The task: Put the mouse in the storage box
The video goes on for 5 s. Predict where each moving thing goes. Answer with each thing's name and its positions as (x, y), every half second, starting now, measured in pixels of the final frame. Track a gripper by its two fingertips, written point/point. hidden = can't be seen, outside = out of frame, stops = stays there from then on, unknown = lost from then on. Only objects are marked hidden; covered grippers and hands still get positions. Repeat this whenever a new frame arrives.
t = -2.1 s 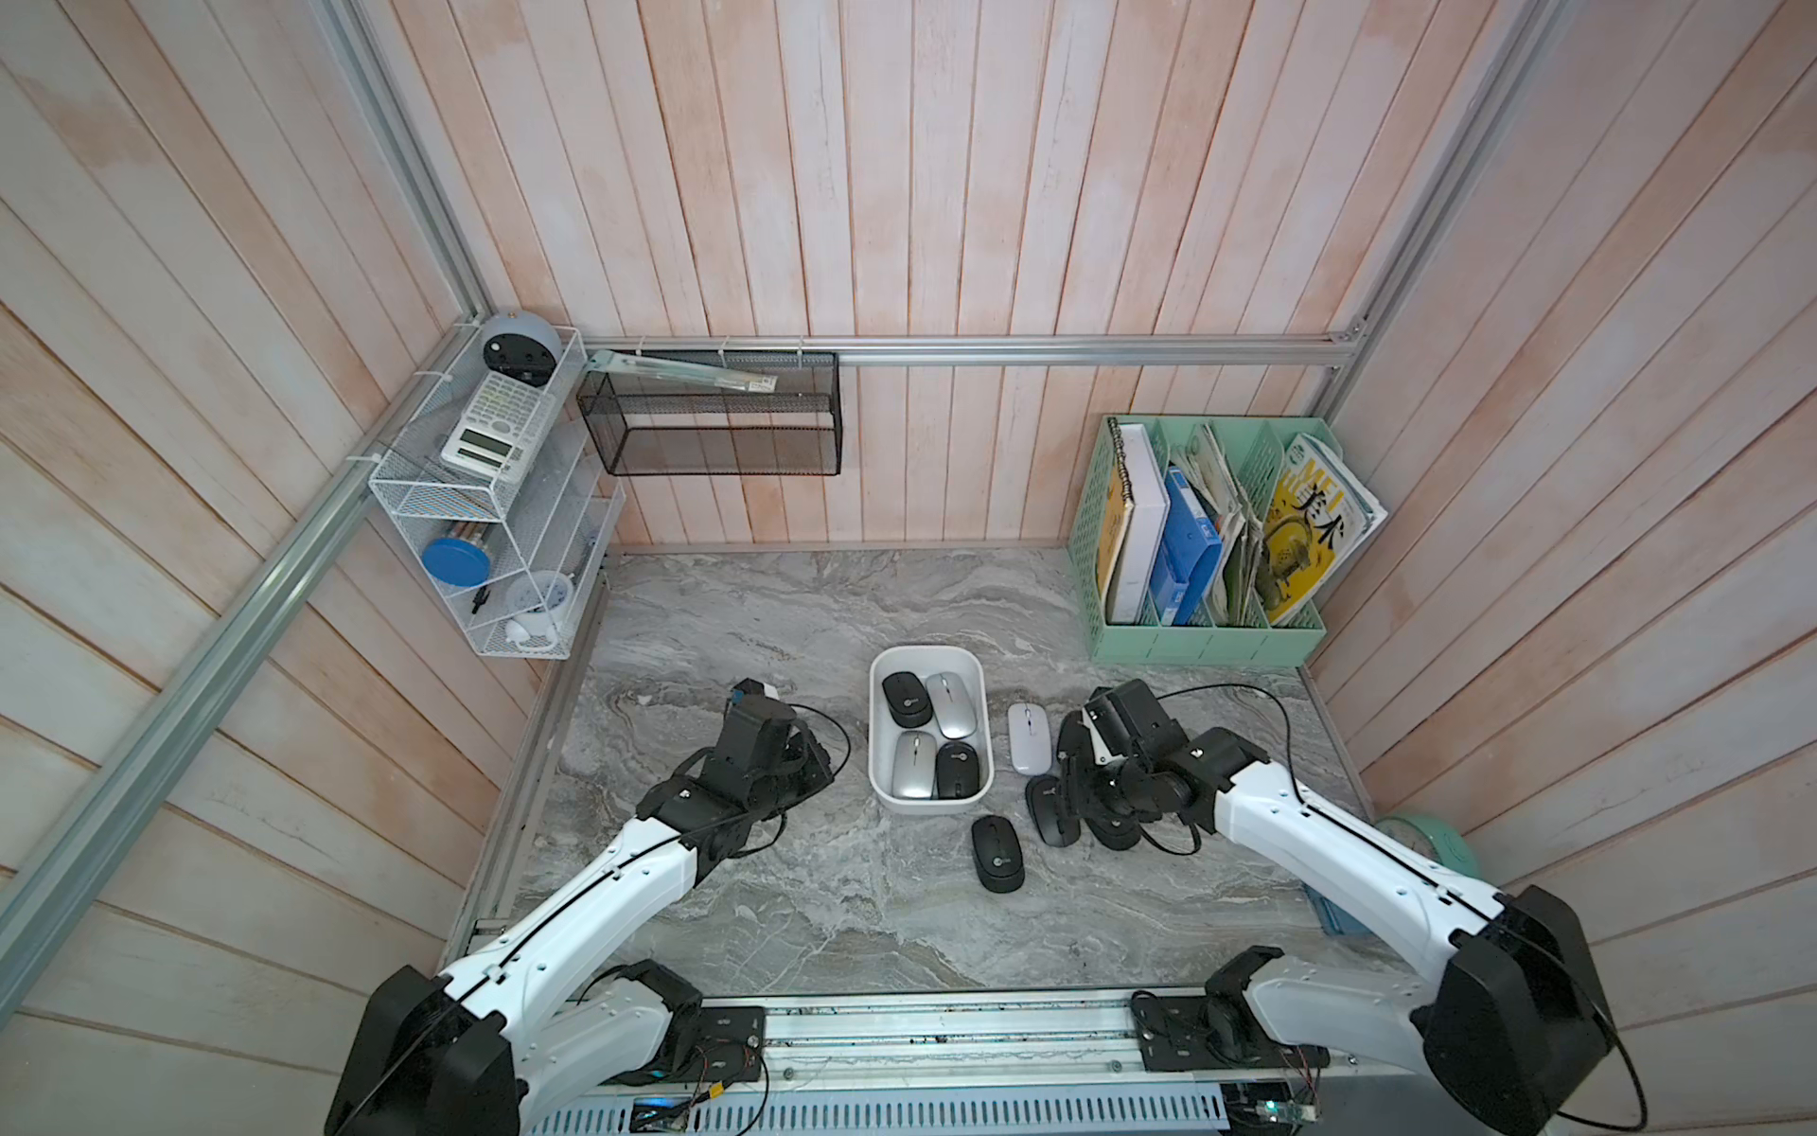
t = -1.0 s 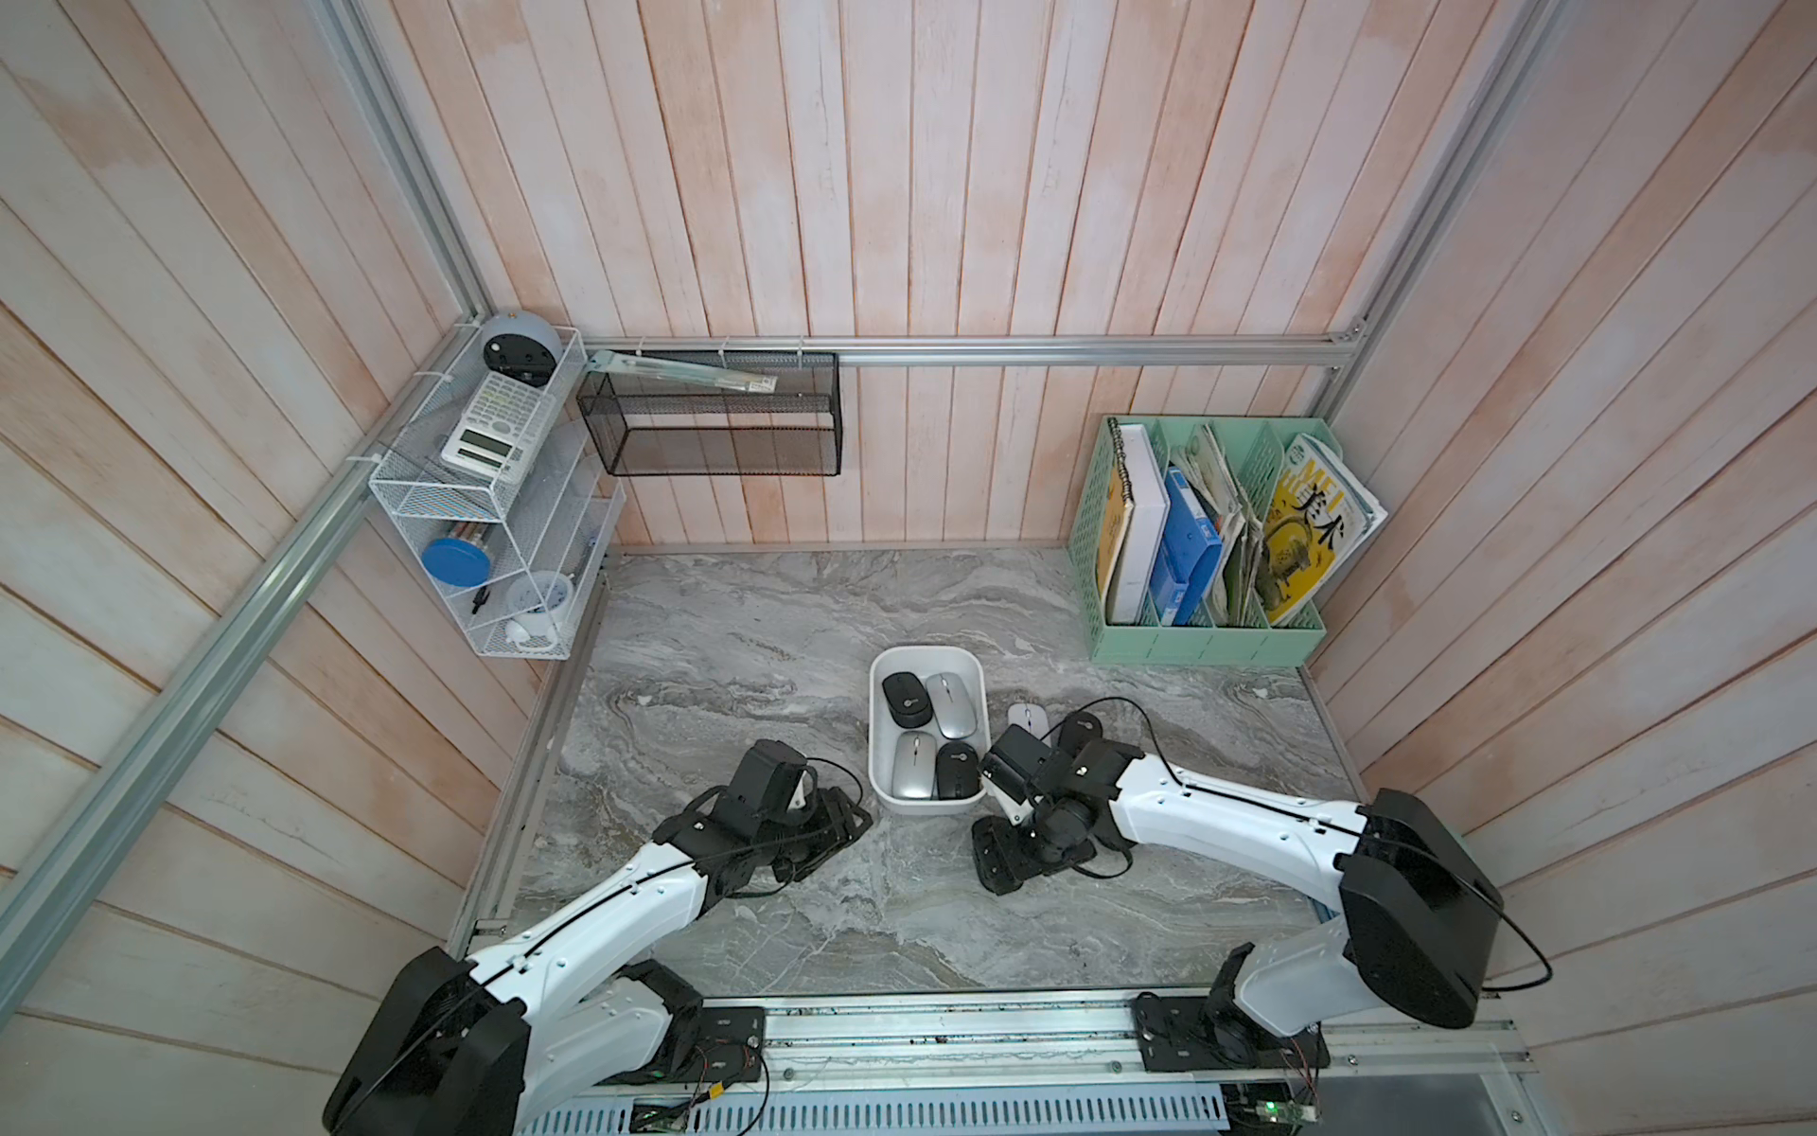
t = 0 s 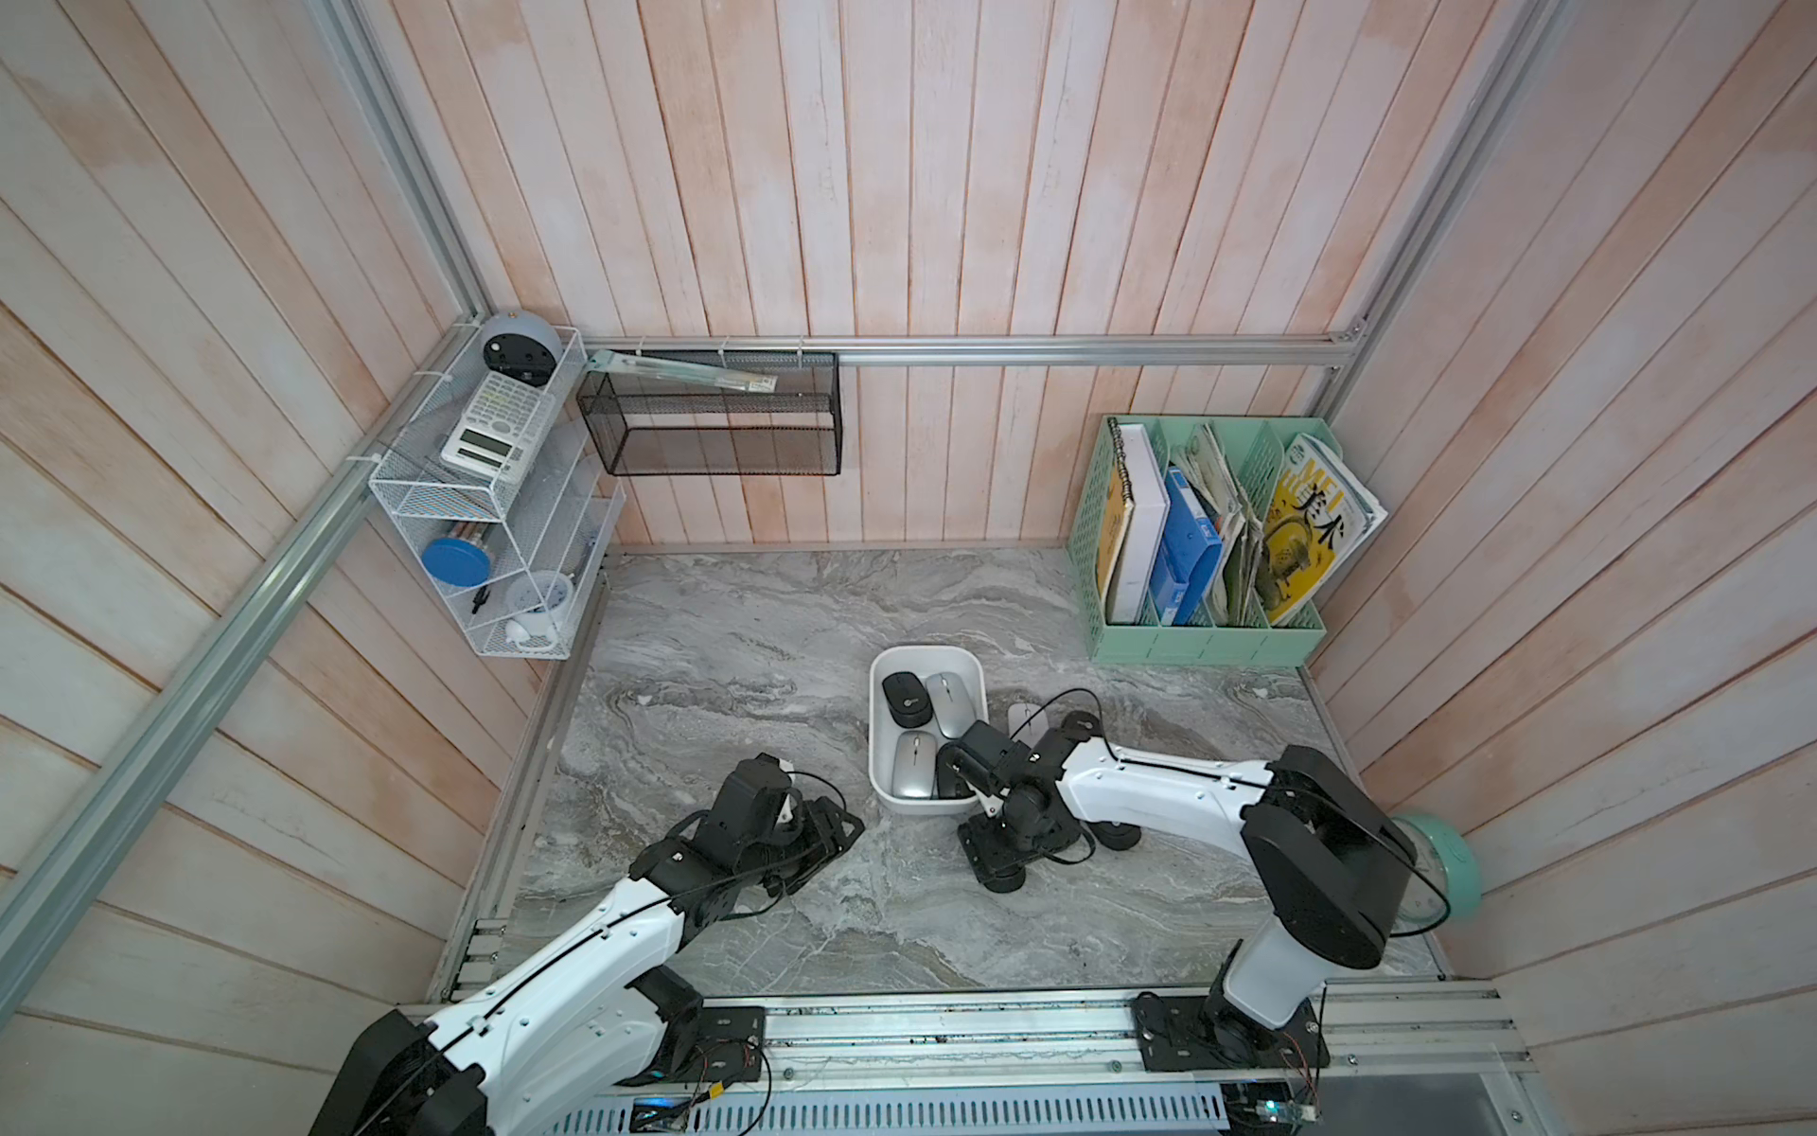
black mouse: (996, 852) (1002, 852) (1021, 854) (996, 794) (939, 700) (924, 680) (908, 696) (900, 693) stops
robot's left gripper: (831, 852)/(862, 827) (829, 854)/(861, 829) (854, 832)/(887, 806) (843, 778)/(869, 745) (823, 755)/(850, 717) (822, 766)/(847, 726) (846, 753)/(864, 711) (849, 751)/(864, 709) (849, 752)/(864, 709) (854, 754)/(870, 712) (867, 776)/(892, 740)
robot's right gripper: (975, 868)/(1026, 849) (976, 868)/(1020, 853) (1006, 876)/(1051, 860) (985, 799)/(1032, 783) (916, 705)/(960, 693) (905, 689)/(945, 682) (891, 709)/(930, 702) (881, 707)/(920, 699) (875, 706)/(918, 696) (889, 696)/(935, 684) (999, 752)/(1050, 744)

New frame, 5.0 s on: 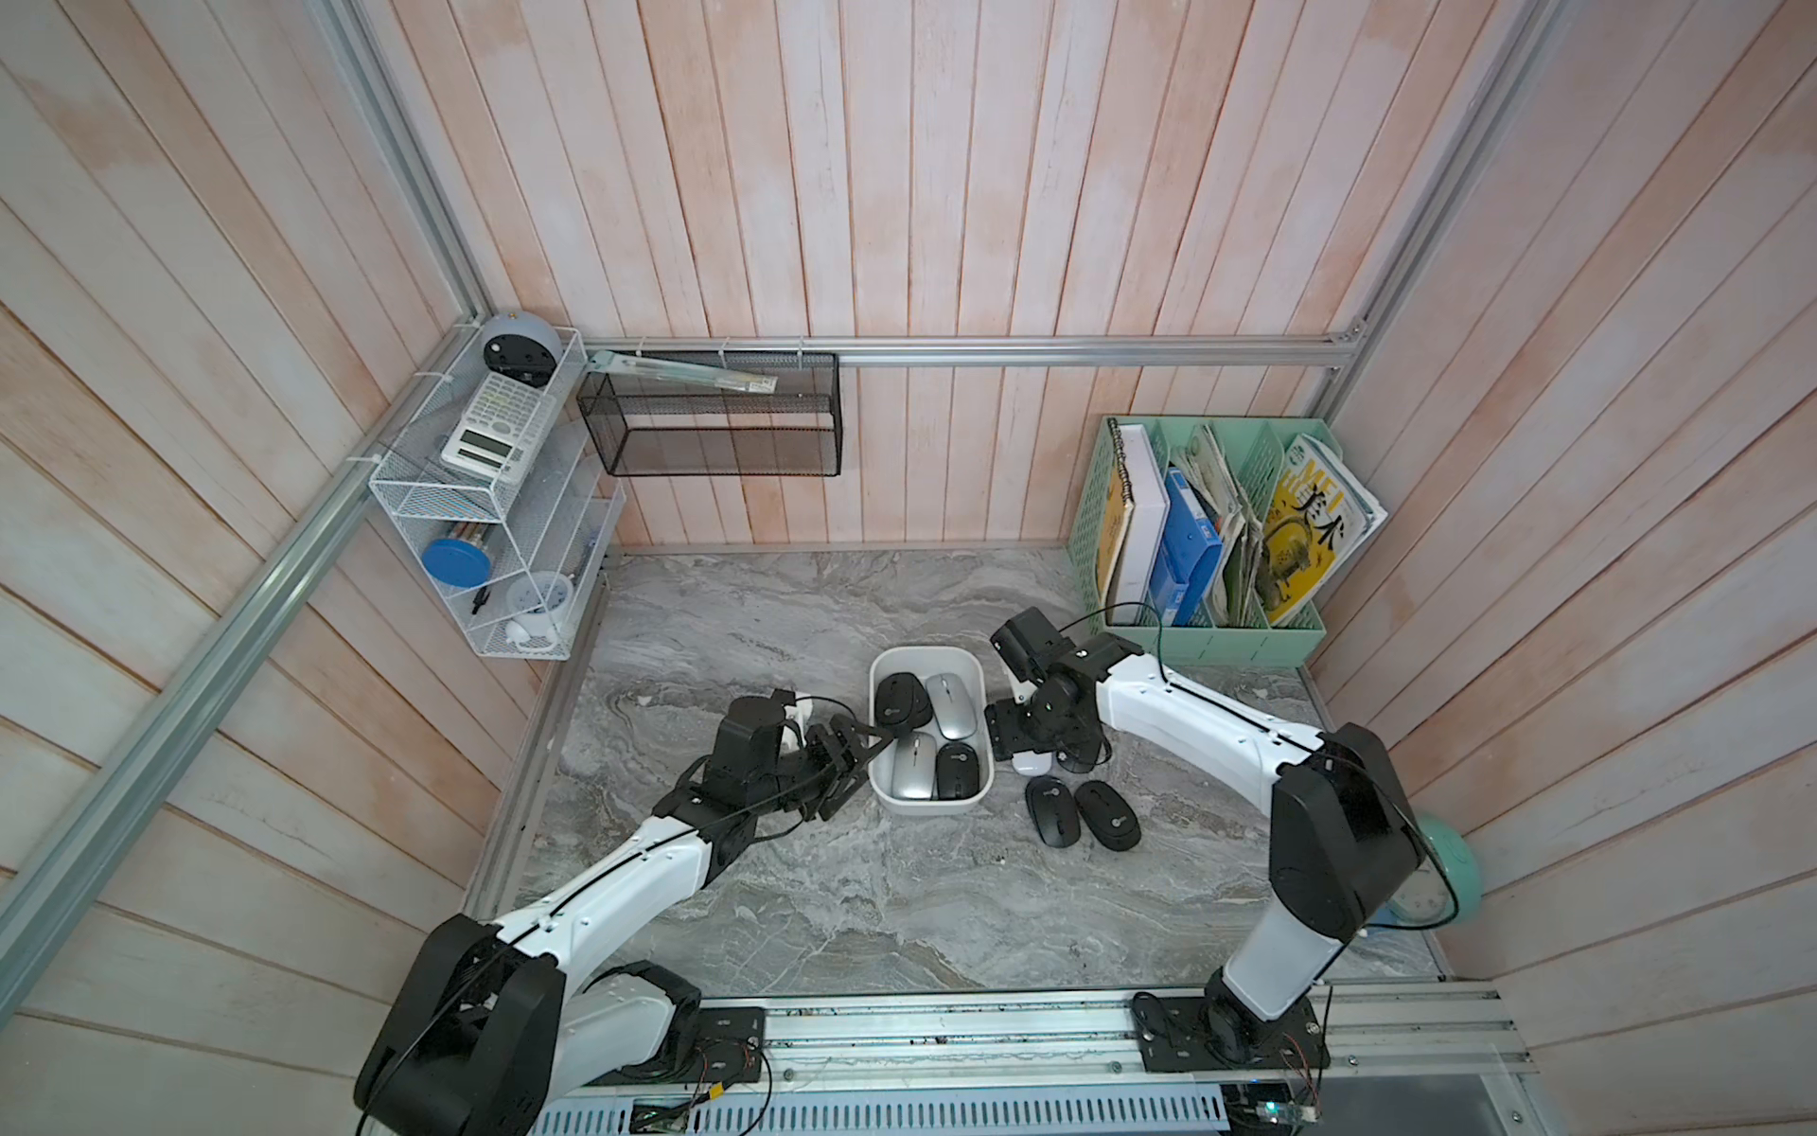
dark grey mouse: (1050, 809) (1050, 809) (1050, 809) (1050, 809) (1049, 809) (1046, 808) (1041, 805) (1036, 790) (1016, 744) (996, 721) (980, 713)
robot's left gripper: (867, 775)/(891, 738) (887, 817)/(924, 786) (888, 817)/(925, 786) (910, 839)/(949, 811) (906, 845)/(943, 817) (901, 848)/(939, 820) (882, 835)/(917, 804) (850, 827)/(883, 792) (823, 817)/(853, 779) (813, 815)/(842, 775) (803, 810)/(830, 768)
robot's right gripper: (994, 746)/(1045, 737) (1041, 797)/(1094, 795) (1058, 814)/(1113, 819) (1049, 816)/(1106, 821) (1031, 808)/(1088, 808) (1023, 822)/(1069, 817) (1021, 819)/(1065, 814) (1013, 798)/(1058, 792) (993, 754)/(1038, 747) (974, 732)/(1018, 725) (959, 729)/(1002, 721)

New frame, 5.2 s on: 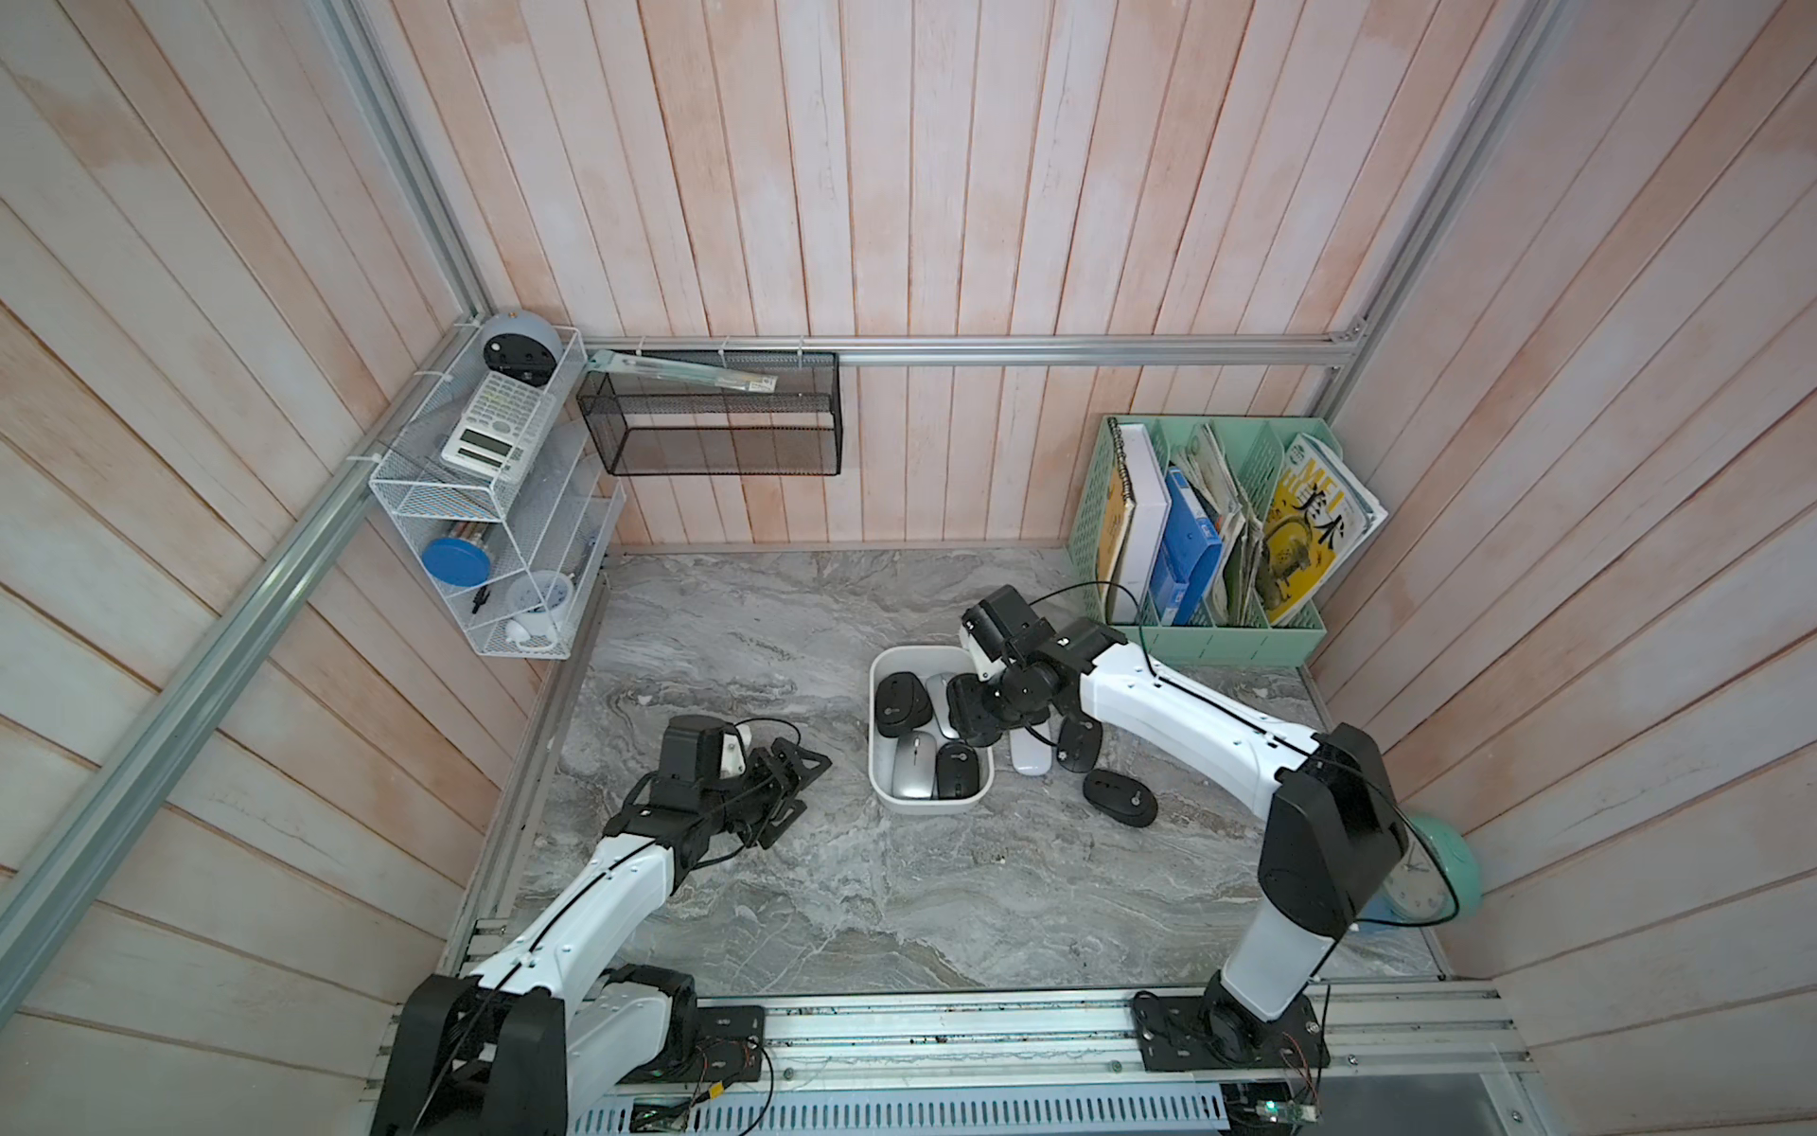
robot's left gripper: (804, 805)/(829, 763) (827, 763)/(844, 721) (835, 744)/(846, 702) (835, 750)/(845, 707) (837, 748)/(846, 706) (838, 749)/(847, 707) (840, 748)/(848, 708) (852, 774)/(865, 735) (893, 773)/(926, 745) (930, 791)/(969, 768) (930, 799)/(971, 778)
robot's right gripper: (952, 721)/(995, 713) (931, 704)/(972, 696) (924, 712)/(963, 704) (918, 714)/(959, 705) (912, 709)/(959, 699) (916, 712)/(967, 700) (922, 713)/(978, 697) (934, 712)/(992, 697) (972, 704)/(1033, 695) (1076, 706)/(1138, 723) (1067, 689)/(1129, 705)

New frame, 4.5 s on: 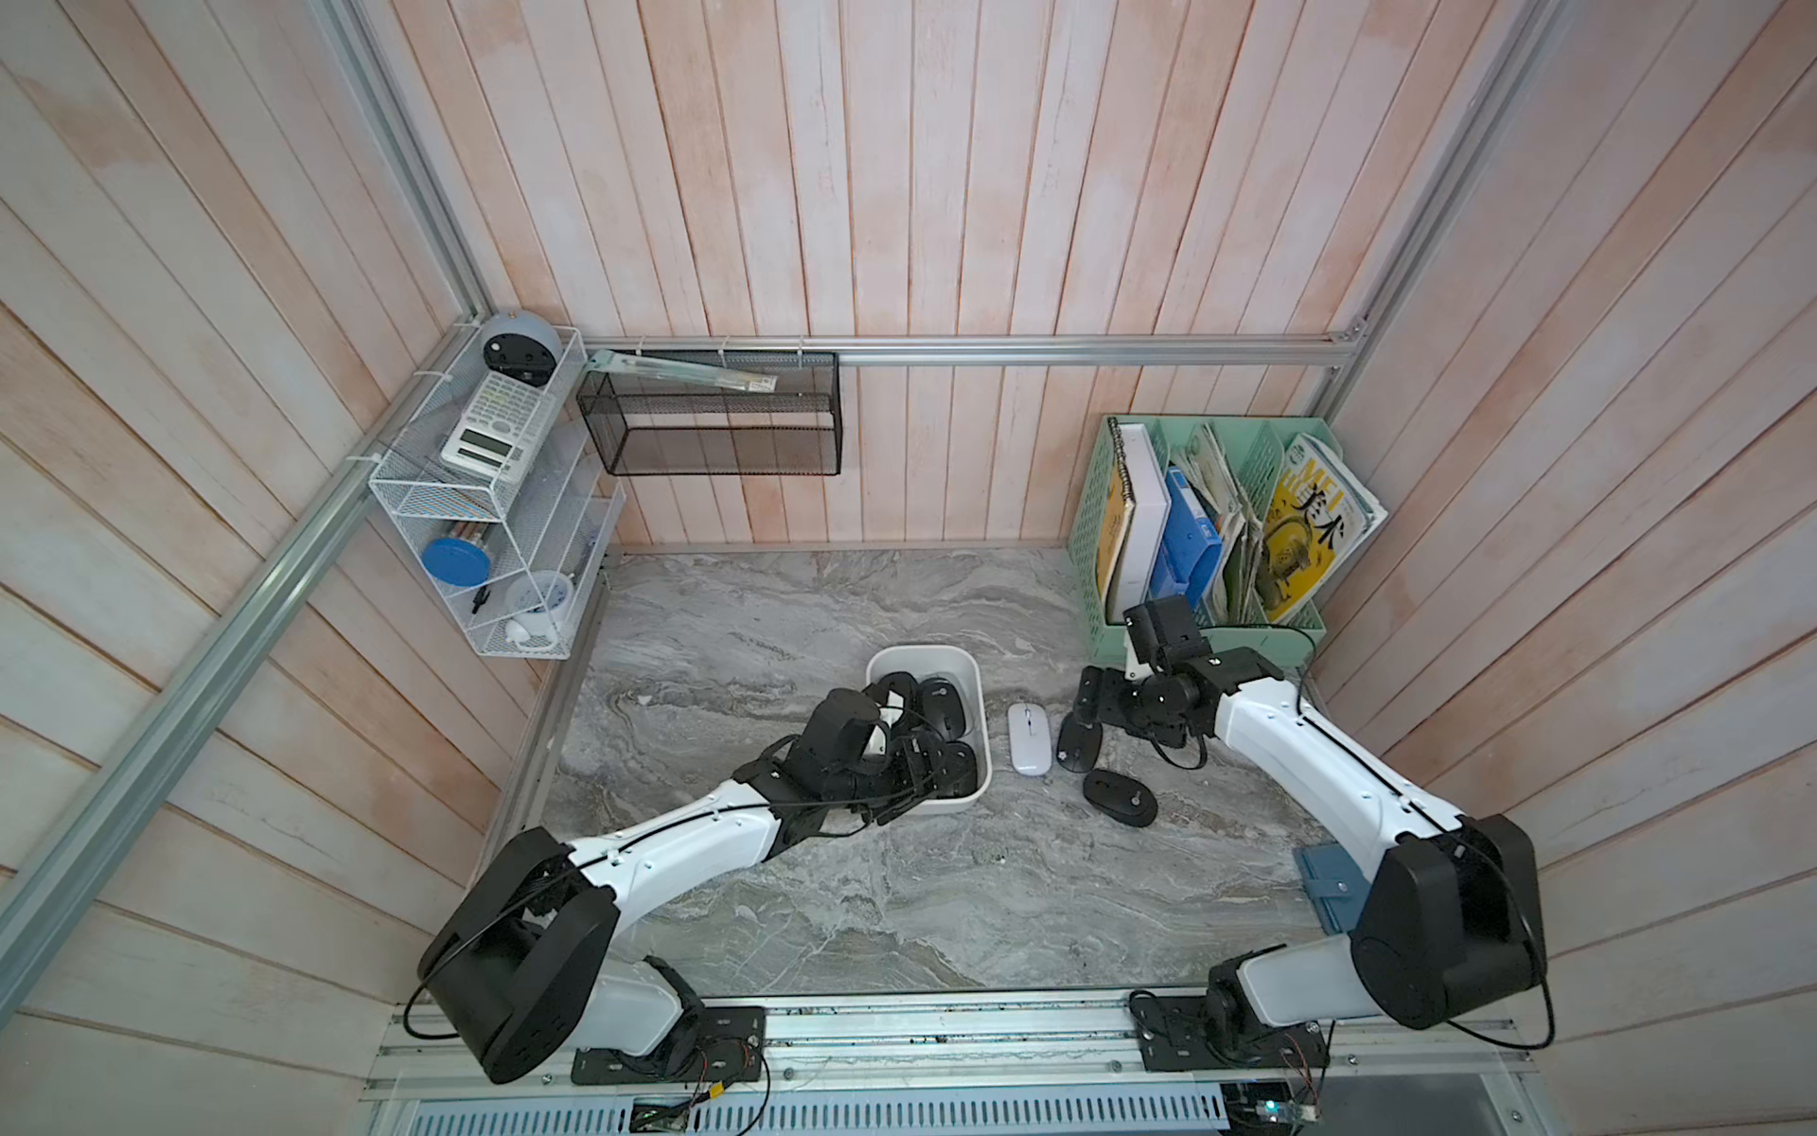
small black mouse: (1079, 741) (1079, 741) (1079, 741) (1079, 741) (1081, 741) (1059, 716) (1007, 722) (949, 738) (924, 748) (922, 754) (914, 763)
robot's left gripper: (930, 791)/(969, 768) (930, 799)/(971, 778) (926, 804)/(968, 784) (923, 804)/(965, 784) (916, 804)/(959, 784) (845, 767)/(883, 737) (803, 778)/(833, 738) stops
robot's right gripper: (1076, 706)/(1138, 723) (1067, 689)/(1129, 705) (1057, 726)/(1118, 742) (1052, 743)/(1108, 758) (1061, 746)/(1104, 756) (1050, 722)/(1096, 726) (936, 722)/(979, 715) (909, 755)/(951, 746) (901, 758)/(947, 747) (901, 758)/(946, 747) (891, 770)/(936, 760)

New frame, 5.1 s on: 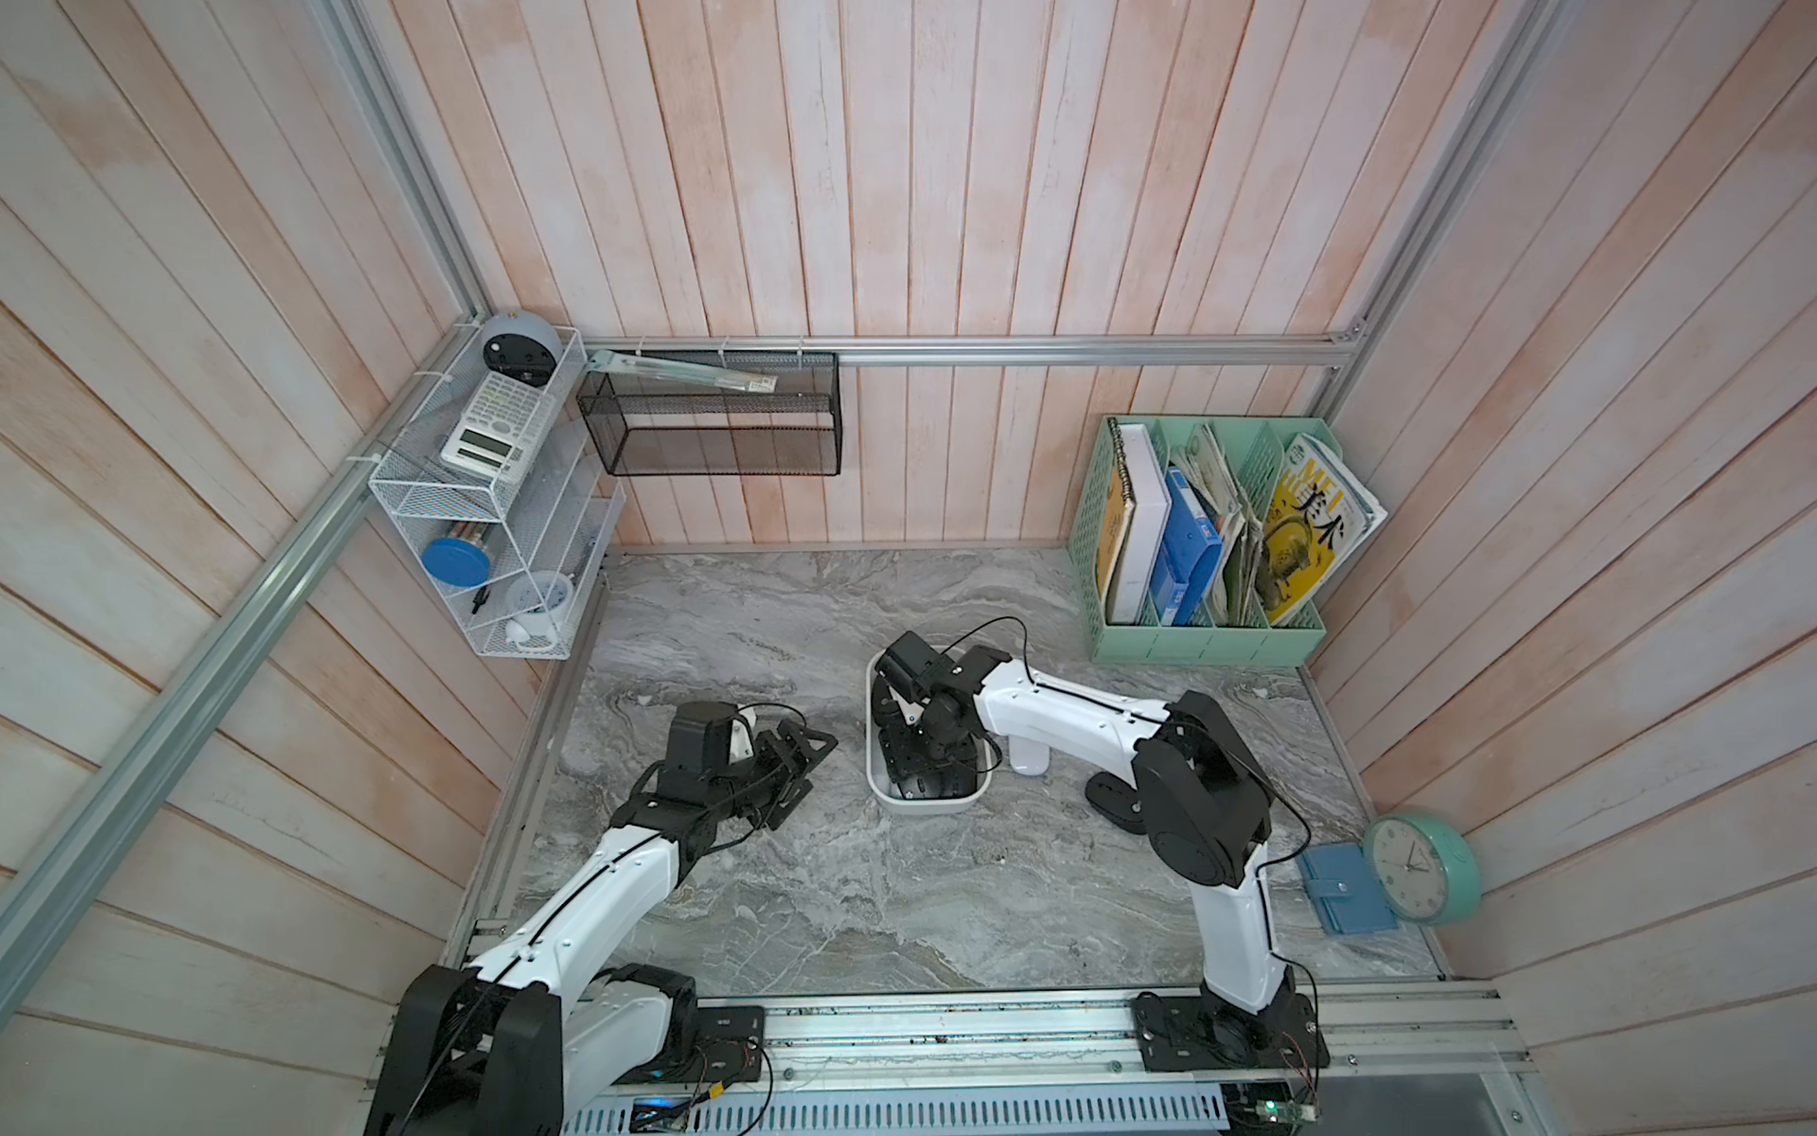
white mouse: (1028, 738) (1028, 738) (1028, 738) (1028, 738) (1028, 738) (1028, 738) (1028, 738) (1033, 731) (1026, 716) (965, 709) (949, 722)
robot's left gripper: (810, 784)/(835, 742) (810, 789)/(835, 746) (818, 786)/(844, 744) (857, 776)/(890, 741) (916, 793)/(962, 772) (898, 787)/(944, 766) (848, 781)/(891, 754) (849, 783)/(892, 755) (842, 783)/(885, 755) (799, 787)/(836, 749) (801, 795)/(836, 757)
robot's right gripper: (889, 774)/(934, 763) (891, 780)/(944, 765) (912, 760)/(970, 744) (956, 704)/(1017, 696) (1041, 707)/(1103, 710) (1018, 723)/(1077, 727) (1000, 736)/(1058, 737) (1008, 743)/(1048, 741) (1006, 715)/(1048, 713) (925, 712)/(965, 701) (924, 734)/(964, 722)

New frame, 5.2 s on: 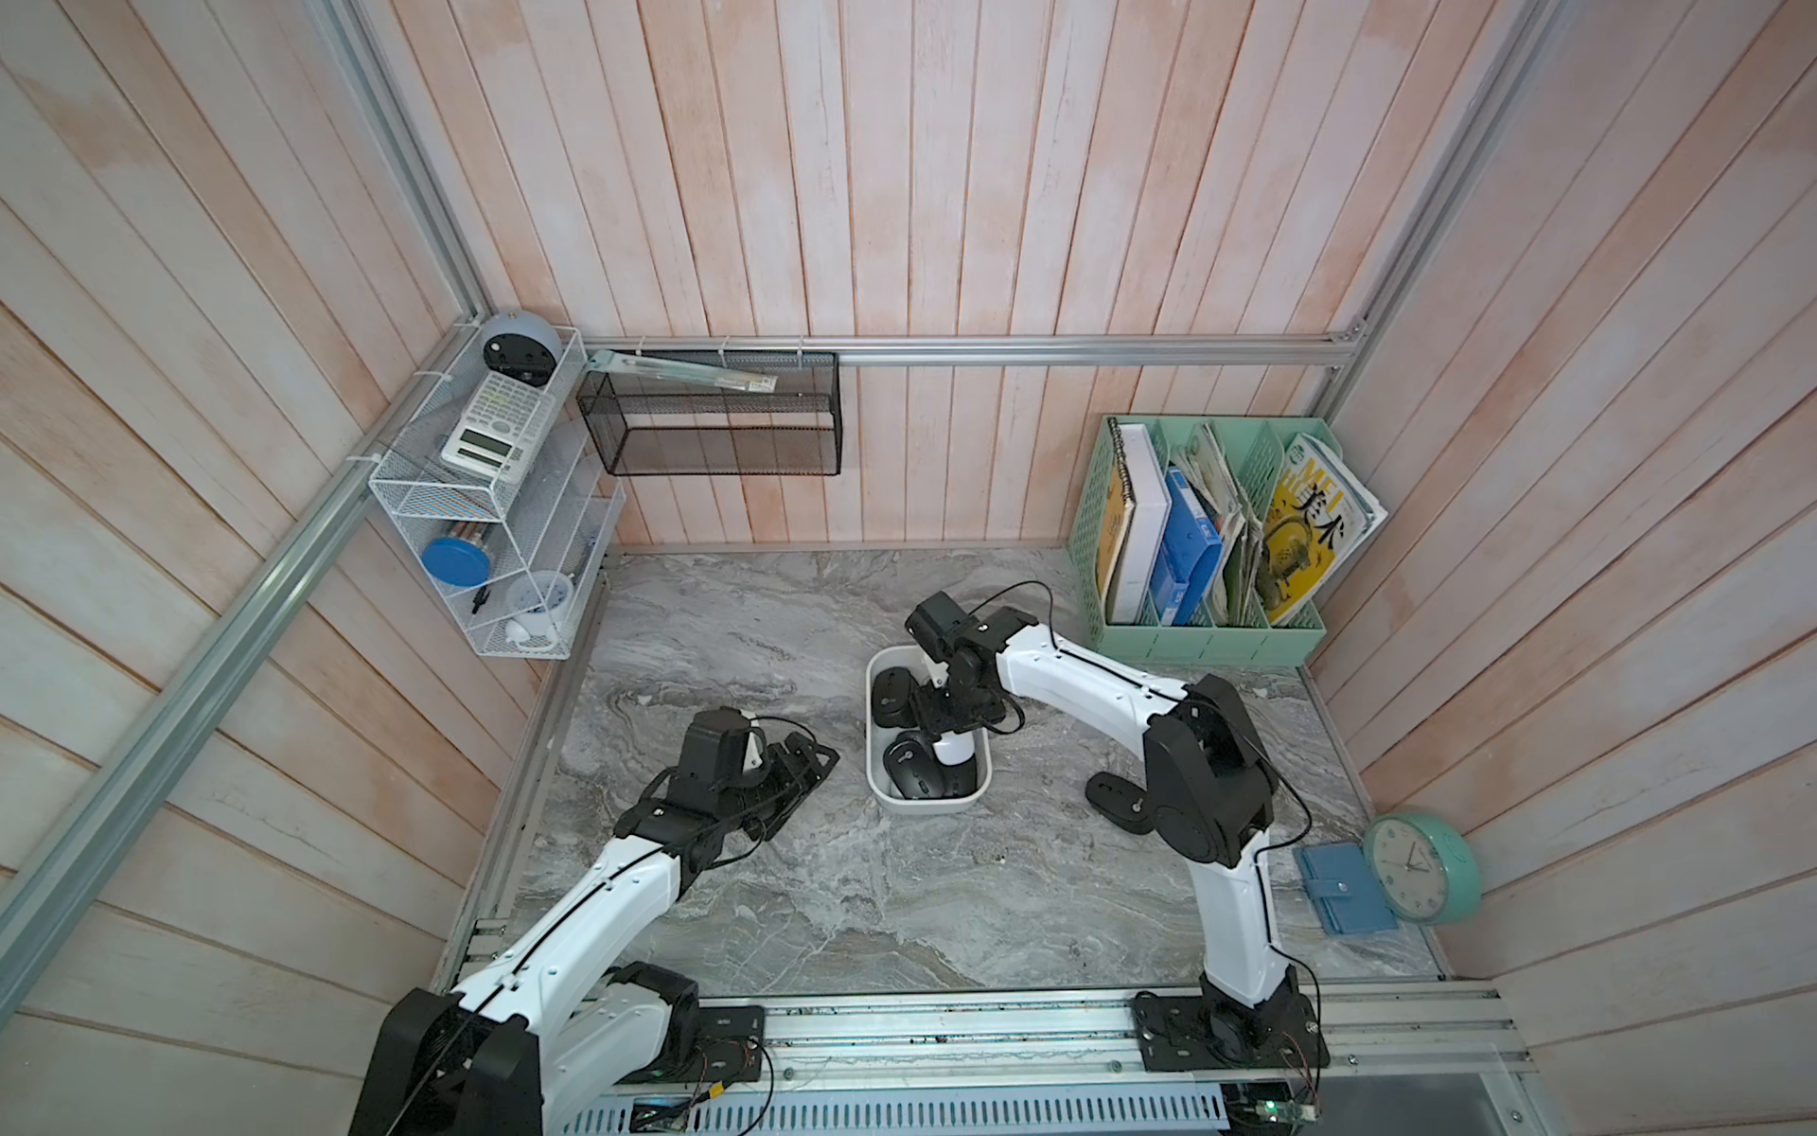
white mouse: (948, 727) (949, 720) (941, 697) (929, 683) stops
black oval mouse: (1121, 804) (1121, 804) (1121, 804) (1121, 804) (1121, 804) (1121, 804) (1121, 804) (1117, 807) (1103, 814) (1089, 811) (1062, 807)
robot's left gripper: (802, 795)/(836, 756) (803, 794)/(837, 755) (801, 791)/(835, 753) (800, 792)/(834, 754) (802, 790)/(835, 752) (830, 794)/(864, 760) (891, 809)/(928, 782) (892, 807)/(929, 780) (893, 806)/(930, 780) (893, 811)/(931, 785) (951, 828)/(993, 807)
robot's right gripper: (923, 735)/(964, 723) (927, 738)/(967, 725) (908, 693)/(947, 681) (905, 692)/(947, 679) (918, 696)/(966, 681) (1037, 735)/(1103, 734) (1076, 765)/(1139, 788) (1085, 781)/(1149, 800) (1066, 803)/(1129, 822) (1074, 828)/(1122, 836) (1034, 818)/(1081, 820)

